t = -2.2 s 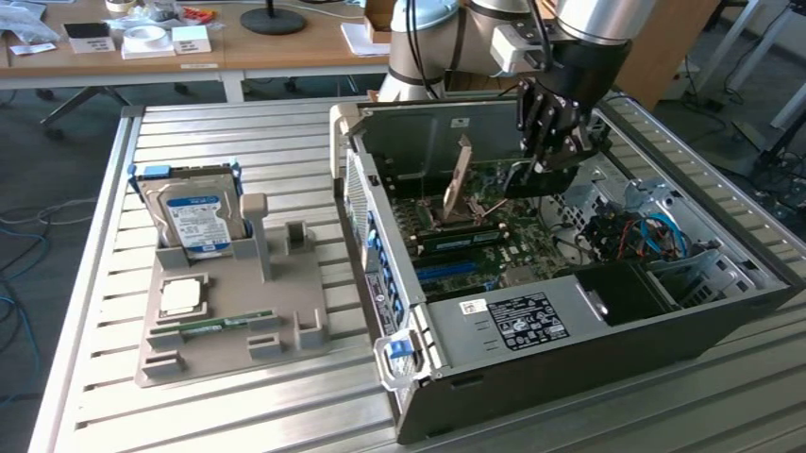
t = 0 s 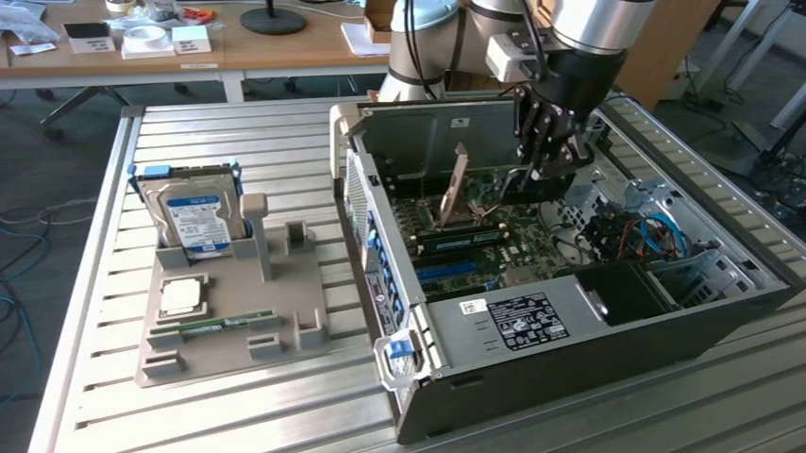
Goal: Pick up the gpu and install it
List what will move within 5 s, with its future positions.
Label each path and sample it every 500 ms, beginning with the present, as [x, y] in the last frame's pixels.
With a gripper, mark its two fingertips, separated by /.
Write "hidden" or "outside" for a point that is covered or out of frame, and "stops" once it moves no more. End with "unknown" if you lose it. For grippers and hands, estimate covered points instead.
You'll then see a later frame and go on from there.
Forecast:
graphics card with metal bracket: [509, 184] [507, 187] [503, 192] [497, 195] [494, 199] [491, 203] [487, 206] [485, 209] [483, 211] [480, 213] [477, 218]
gripper: [522, 176]/[528, 186] [520, 179]/[526, 189] [516, 182]/[522, 192] [510, 185]/[516, 196] [509, 190]/[515, 200] [505, 193]/[511, 203] [500, 197]/[506, 208] [499, 199]/[505, 209] [497, 200]/[503, 210] [494, 202]/[500, 213] [490, 207]/[496, 218]

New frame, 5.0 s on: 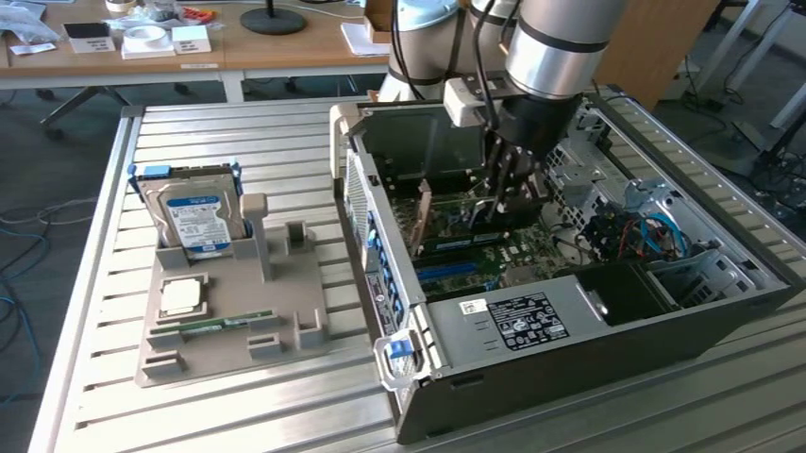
graphics card with metal bracket: [477, 218] [474, 221] [471, 225] [469, 229] [466, 232] [464, 234] [462, 236] [461, 237] stops
gripper: [490, 207]/[496, 218] [486, 212]/[491, 222] [484, 214]/[490, 225] [481, 218]/[487, 229] [479, 222]/[484, 232] [476, 223]/[481, 234] [475, 224]/[480, 235] [474, 225]/[480, 236] [473, 226]/[478, 237] stops

